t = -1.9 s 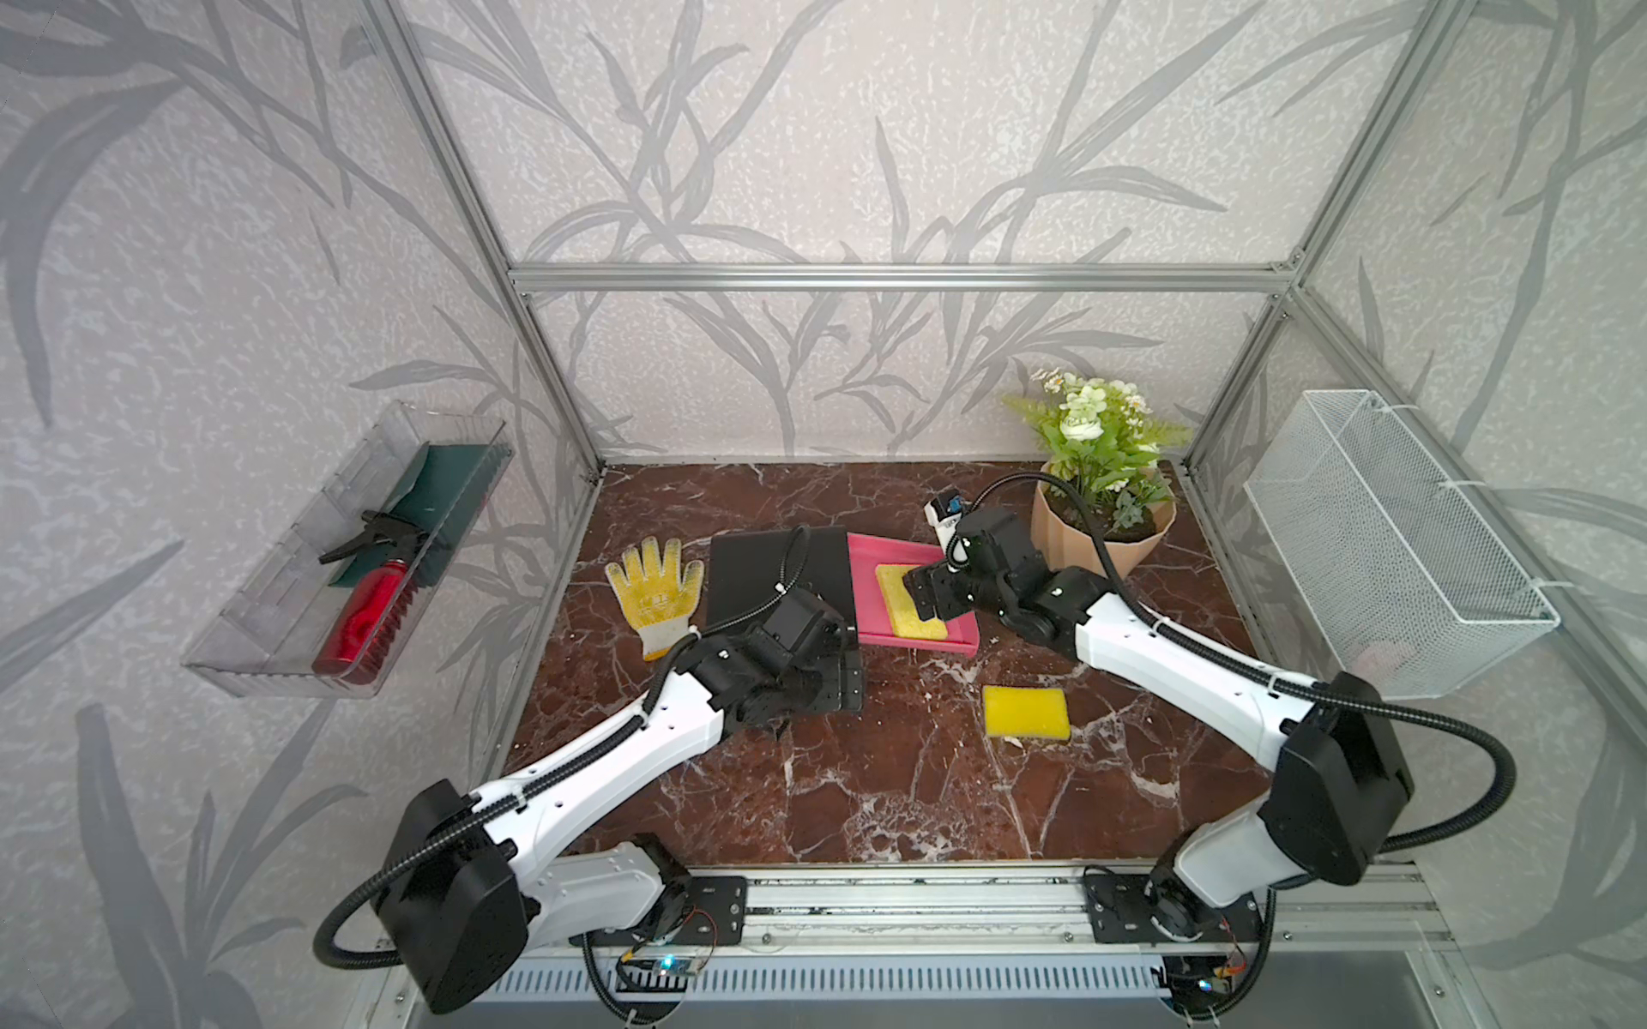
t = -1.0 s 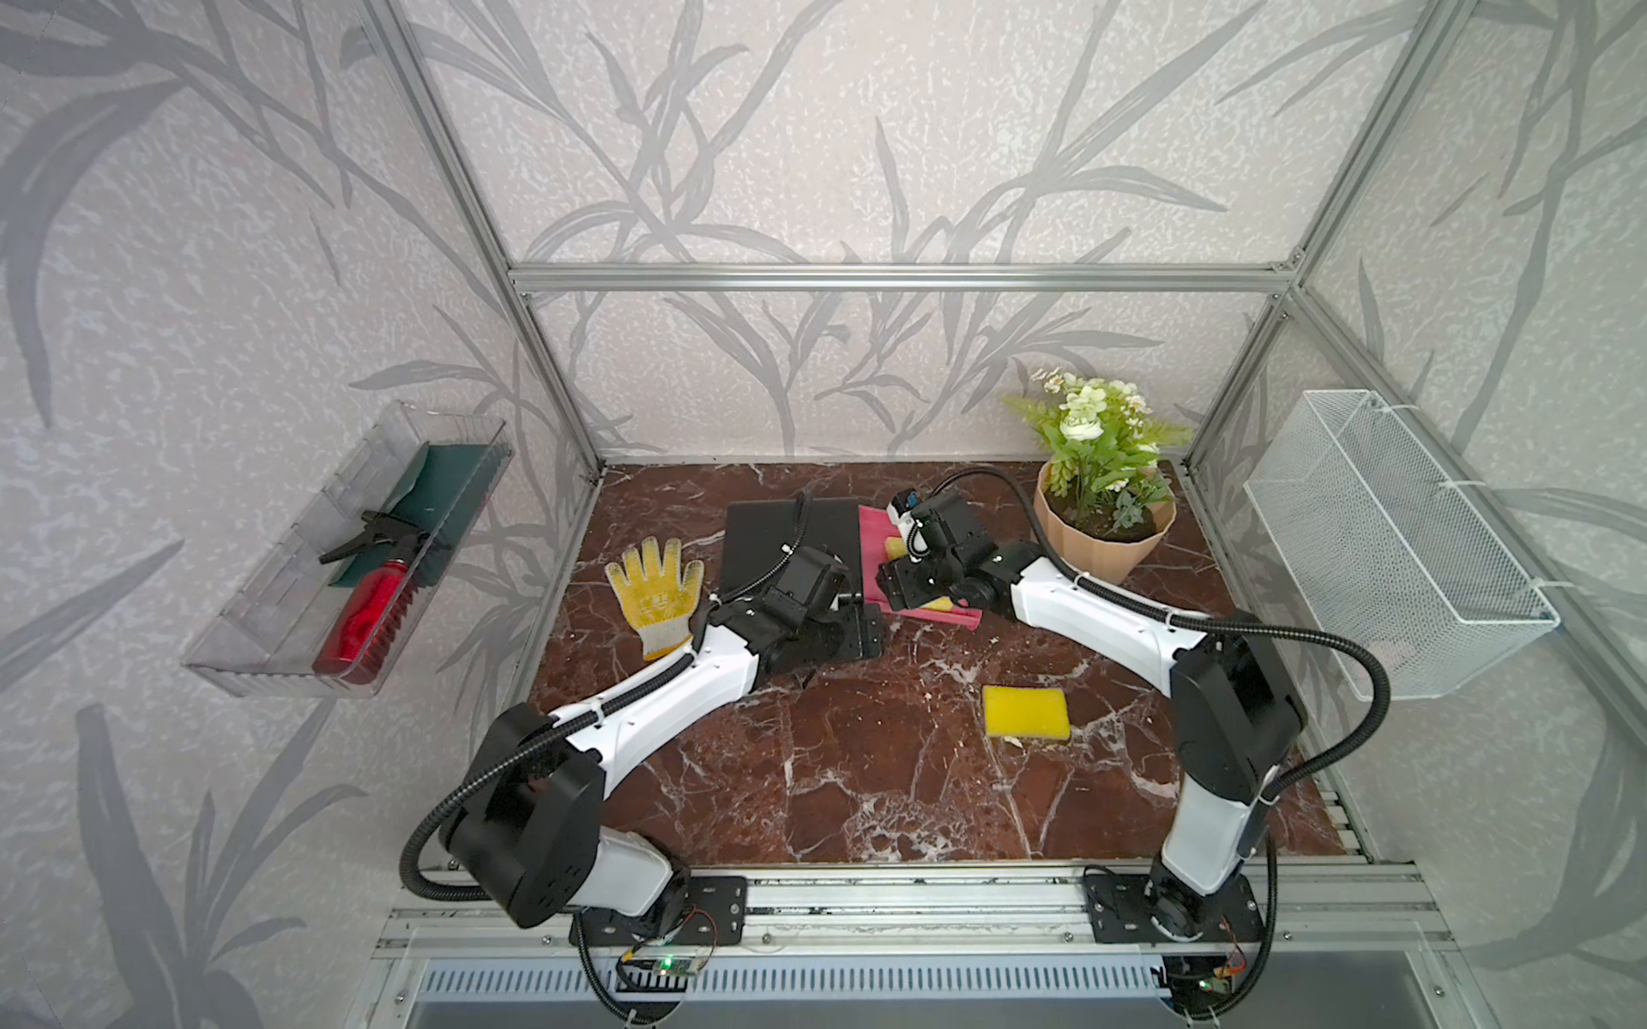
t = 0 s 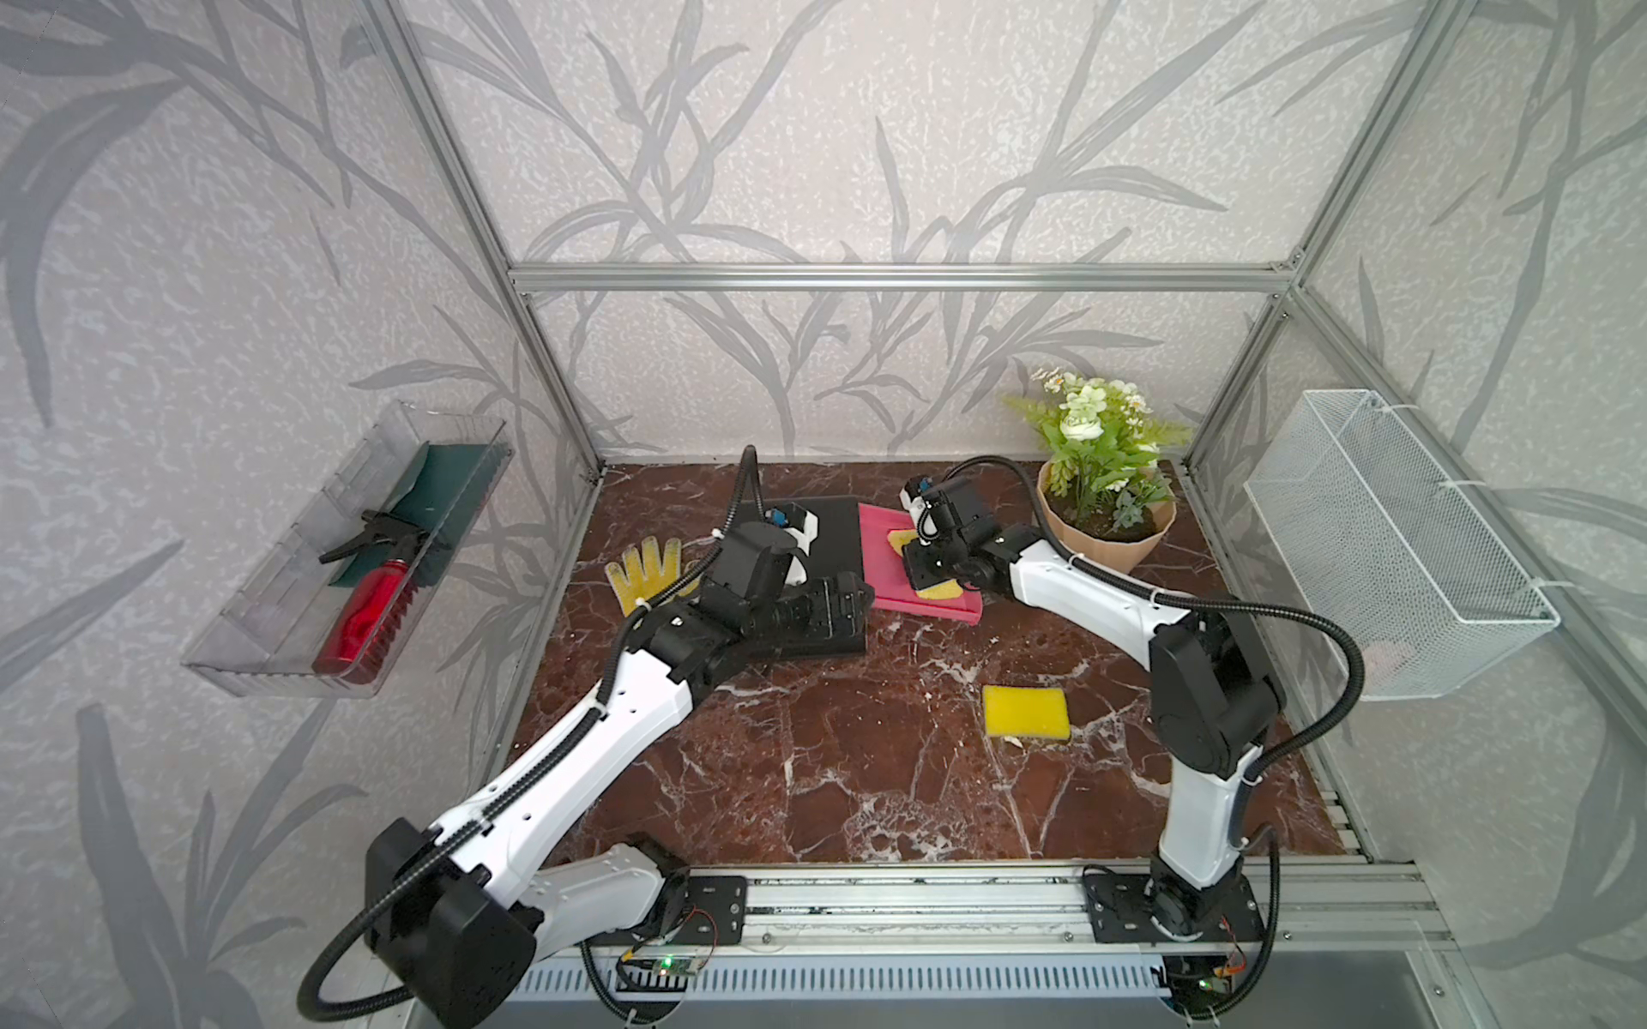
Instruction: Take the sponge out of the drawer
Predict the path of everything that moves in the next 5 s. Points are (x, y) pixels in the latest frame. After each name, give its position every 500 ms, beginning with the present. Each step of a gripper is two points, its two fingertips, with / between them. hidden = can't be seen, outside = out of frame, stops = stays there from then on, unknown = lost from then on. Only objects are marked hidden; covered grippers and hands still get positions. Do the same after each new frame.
pale yellow rectangular sponge: (926, 563) (899, 556) (882, 562) (877, 569) (874, 569) (869, 573) (881, 602) (901, 650) (919, 700) (933, 714) (934, 711)
robot's left gripper: (810, 595)/(870, 593) (815, 548)/(863, 545) (841, 562)/(881, 558) (848, 573)/(874, 570) (852, 575)/(867, 574) (856, 581)/(859, 581) (855, 598)/(857, 598) (876, 666)/(878, 666) (898, 700)/(900, 700) (910, 715)/(912, 715) (909, 706)/(913, 706)
robot's right gripper: (907, 559)/(911, 558) (896, 559)/(899, 555) (882, 584)/(884, 580) (875, 591)/(875, 586) (872, 594)/(872, 590) (872, 597)/(879, 568) (889, 603)/(926, 542) (933, 601)/(995, 550) (965, 614)/(1032, 574) (989, 624)/(1058, 588) (992, 627)/(1062, 595)

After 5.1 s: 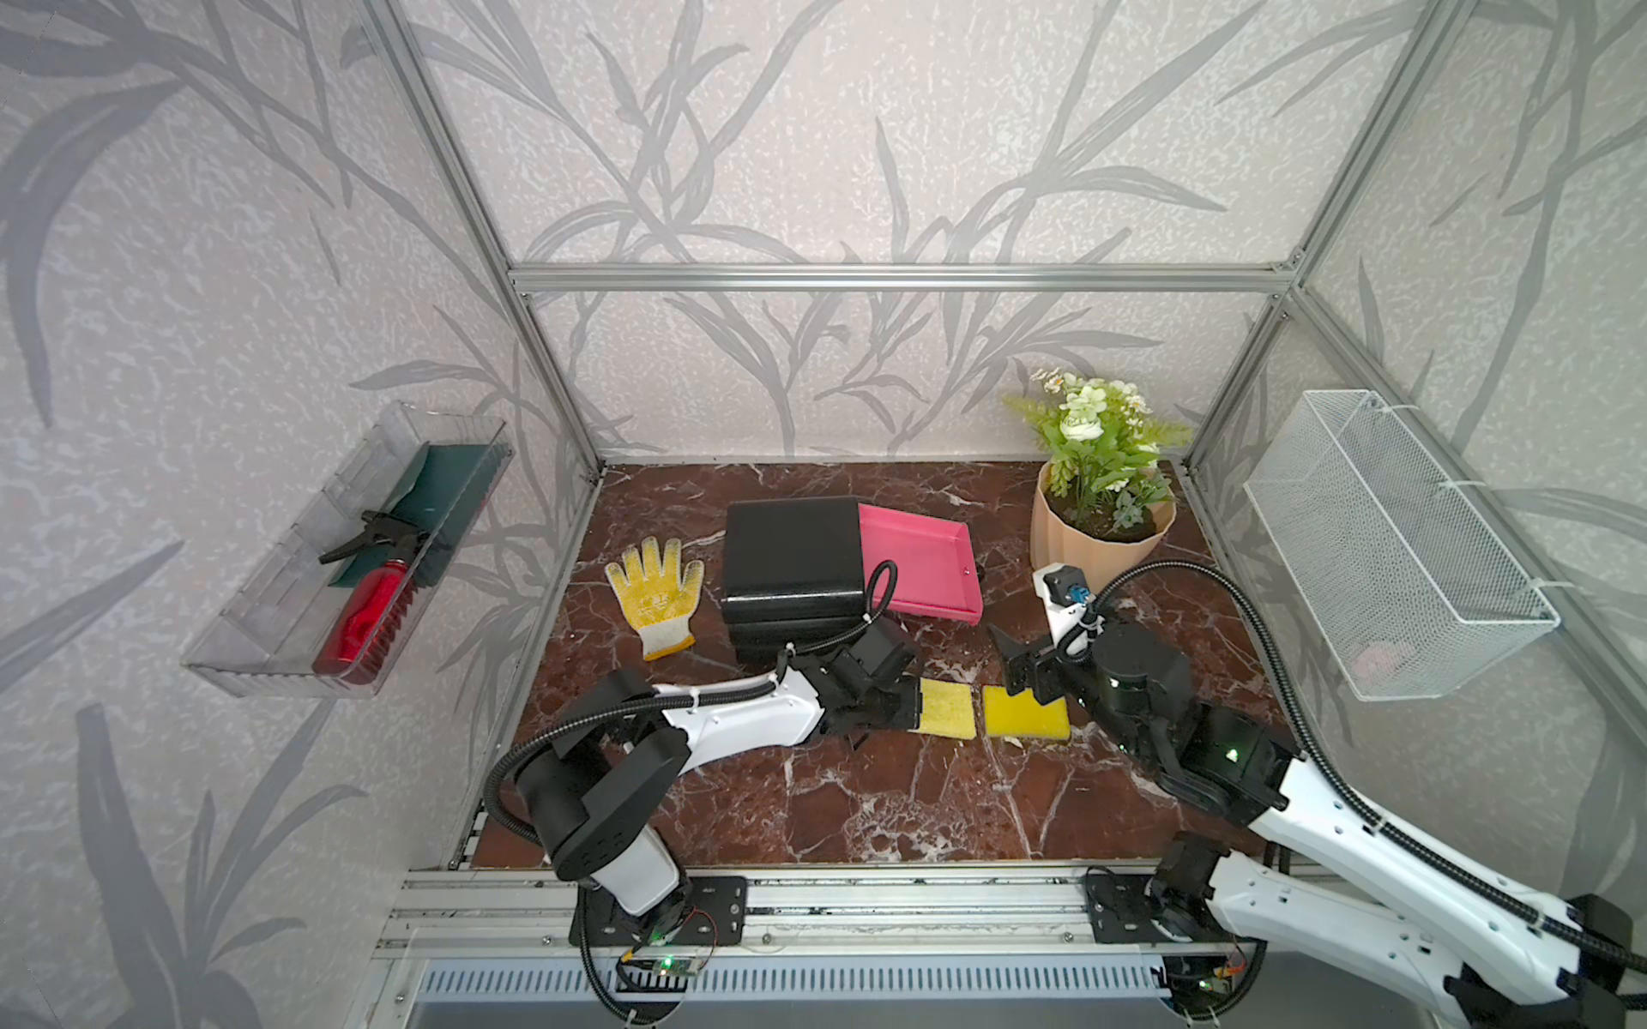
robot's left gripper: (906, 705)/(915, 705) (884, 701)/(914, 701) (856, 669)/(915, 678) (760, 553)/(833, 555) (705, 553)/(774, 543) (706, 567)/(771, 552) (720, 571)/(781, 555) stops
robot's right gripper: (991, 627)/(1060, 596) (984, 630)/(1053, 599) (982, 626)/(1050, 597) (994, 566)/(1060, 560) (975, 583)/(1034, 578) (954, 588)/(1003, 585) (954, 591)/(986, 591) (969, 592)/(975, 592) (974, 585)/(977, 585) (974, 577)/(977, 577) (969, 572)/(972, 573)

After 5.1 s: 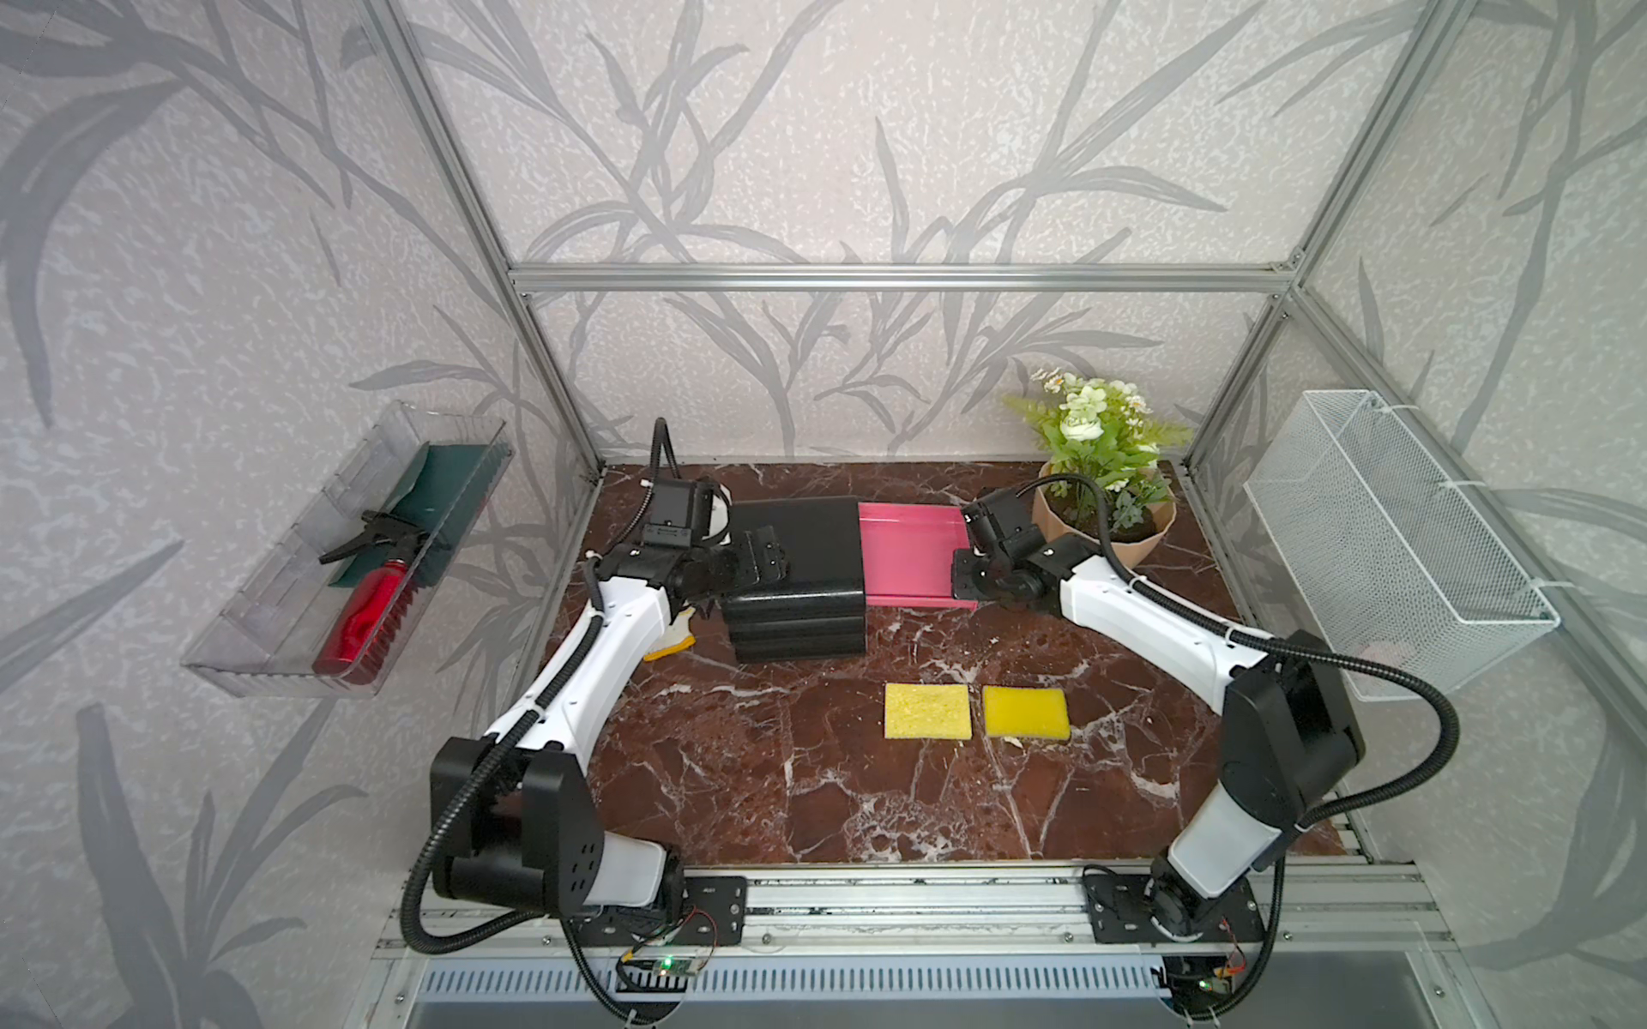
pink drawer: (916, 556) (911, 553) (887, 557) (881, 559) (878, 560) (875, 561) hidden hidden hidden hidden hidden
robot's left gripper: (730, 573)/(788, 555) (730, 573)/(788, 555) (737, 571)/(793, 553) (737, 570)/(794, 553) (737, 570)/(794, 553) (737, 570)/(794, 553) (737, 570)/(794, 553) (733, 571)/(791, 553) (734, 505)/(802, 502) (771, 543)/(835, 546) (777, 542)/(840, 543)
robot's right gripper: (968, 573)/(971, 573) (959, 570)/(962, 570) (934, 567)/(941, 566) (916, 521)/(973, 515) (965, 571)/(1031, 562) (938, 602)/(997, 591) (889, 590)/(943, 578) (870, 590)/(925, 575) (935, 569)/(984, 569) (900, 593)/(924, 605) (878, 580)/(890, 591)

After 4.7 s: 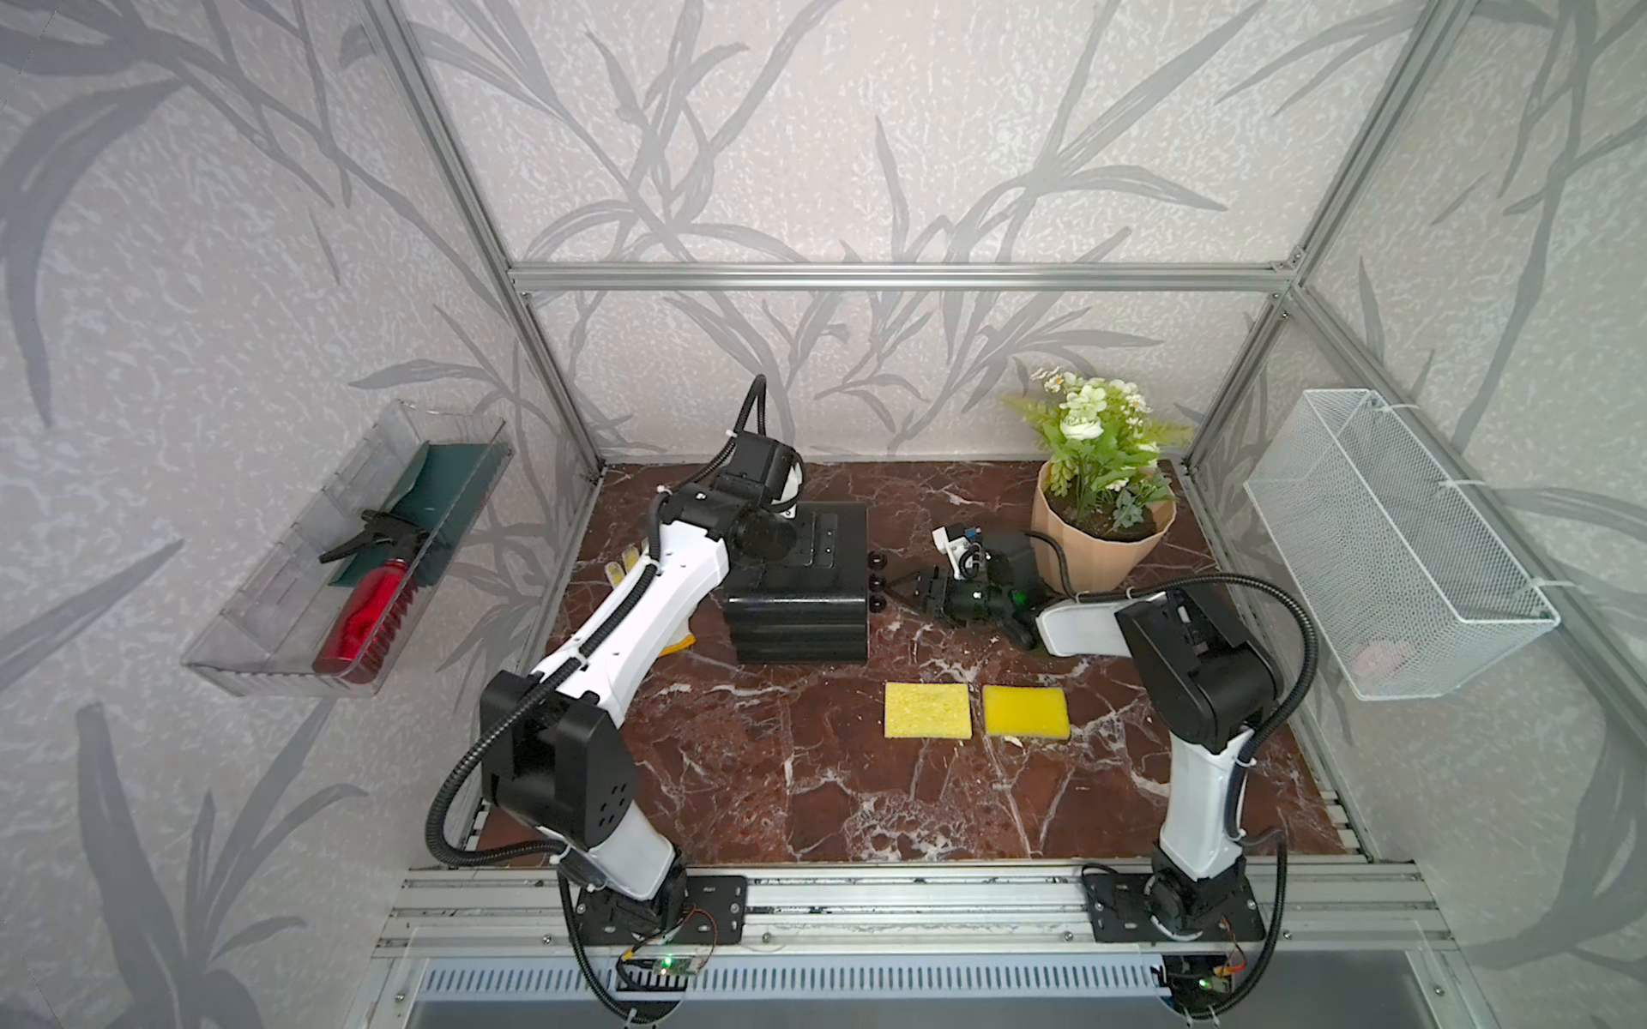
wavy yellow sponge: hidden hidden hidden hidden hidden (901, 592) (901, 592) (921, 601) (931, 602) stops
robot's right gripper: (886, 589)/(903, 601) (874, 579)/(883, 589) (870, 579)/(875, 585) (882, 581)/(889, 587) (961, 578)/(968, 582) (954, 587)/(982, 593) (935, 596)/(971, 590) (953, 613)/(989, 602) (950, 585)/(989, 575) (921, 613)/(952, 604) (912, 613)/(945, 604)

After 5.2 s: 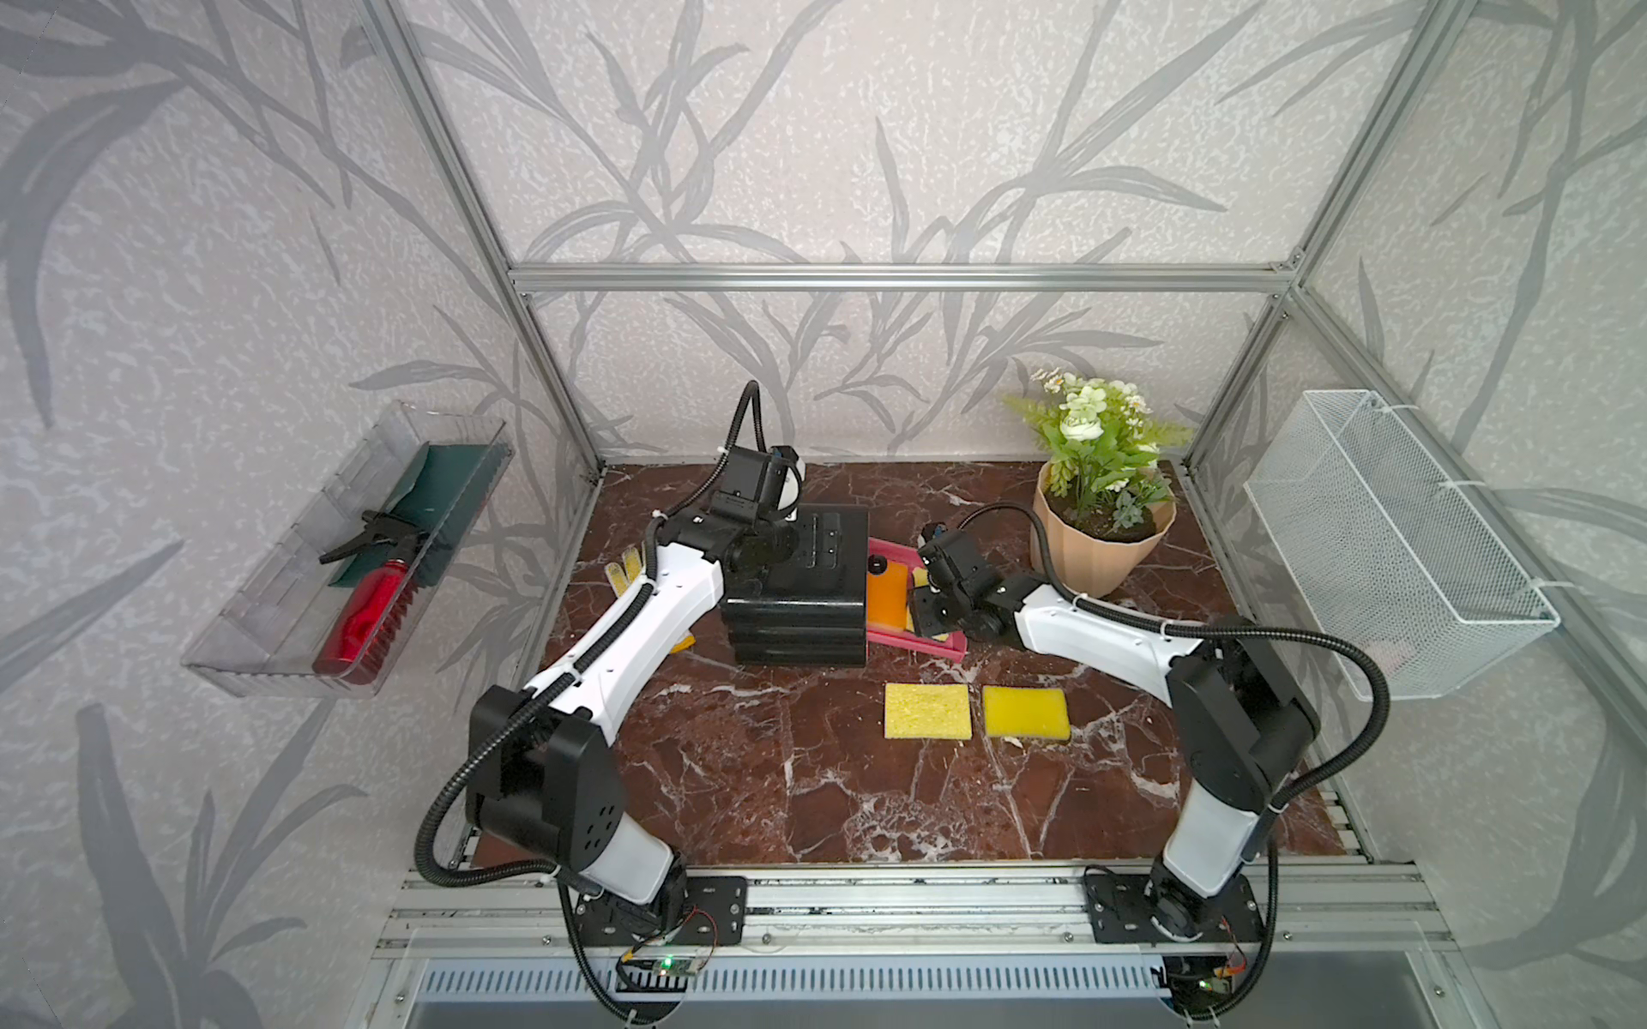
wavy yellow sponge: (934, 602) (933, 602) (929, 601) (929, 599) (929, 597) (918, 581) (899, 584) (882, 591) (866, 626) (842, 677) (834, 705)
robot's left gripper: (782, 540)/(844, 541) (782, 540)/(844, 541) (782, 540)/(844, 541) (782, 540)/(843, 541) (779, 548)/(842, 549) (812, 520)/(869, 521) (849, 554)/(891, 553) (874, 576)/(876, 576) (853, 596)/(855, 596) (805, 676)/(808, 676) (813, 691)/(815, 691)
robot's right gripper: (911, 608)/(945, 600) (910, 609)/(944, 602) (901, 615)/(936, 608) (907, 615)/(927, 611) (922, 613)/(924, 612) (937, 574)/(939, 572) (908, 618)/(910, 615) (904, 624)/(905, 621) (899, 625)/(933, 575) (929, 618)/(983, 576) (933, 627)/(988, 590)

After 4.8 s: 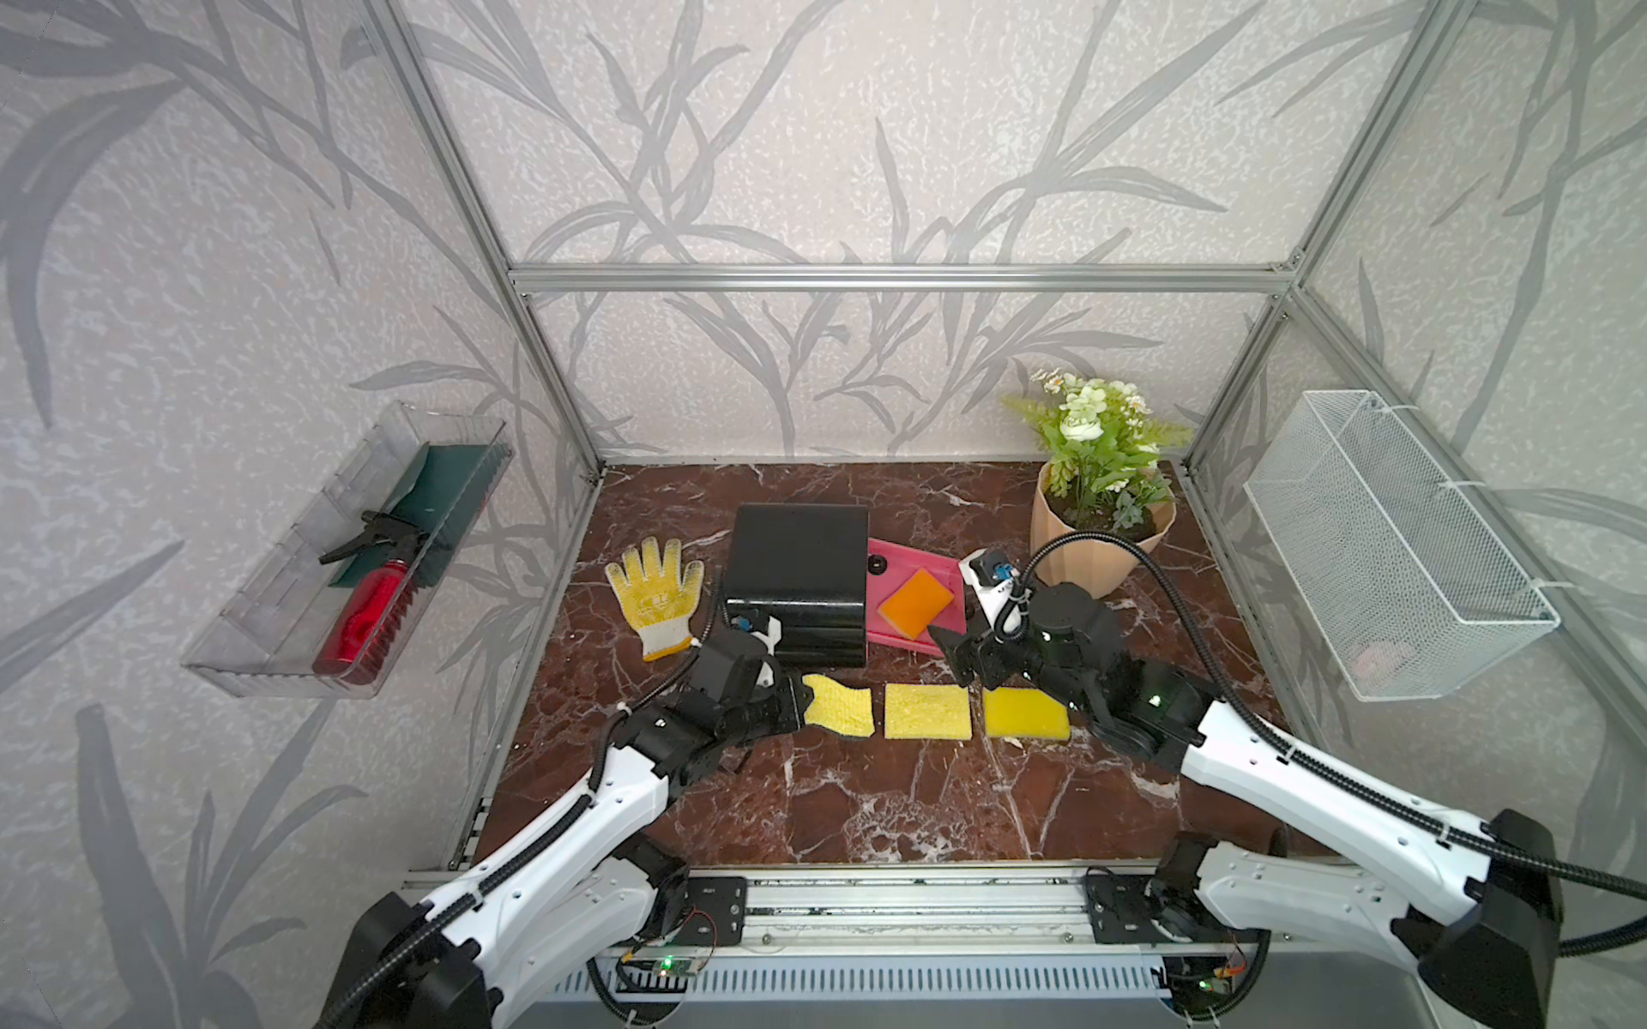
orange sponge: (914, 605) (914, 605) (914, 605) (914, 605) (914, 605) (913, 604) (912, 602) (914, 595) (929, 565) (905, 597) (880, 631)
robot's left gripper: (808, 694)/(810, 694) (809, 697)/(811, 696) (787, 701)/(810, 696) (770, 648)/(808, 643) (798, 580)/(849, 582) (794, 564)/(841, 561) (789, 560)/(835, 554) (784, 564)/(828, 556) (789, 559)/(833, 551) (833, 561)/(867, 553) (857, 604)/(883, 593)
robot's right gripper: (931, 628)/(986, 589) (934, 626)/(989, 590) (931, 630)/(985, 593) (914, 632)/(966, 596) (885, 606)/(928, 579) (881, 621)/(916, 596) (880, 609)/(908, 590) (890, 601)/(893, 599) (919, 569)/(921, 566) (909, 636)/(910, 632) (902, 656)/(902, 652)

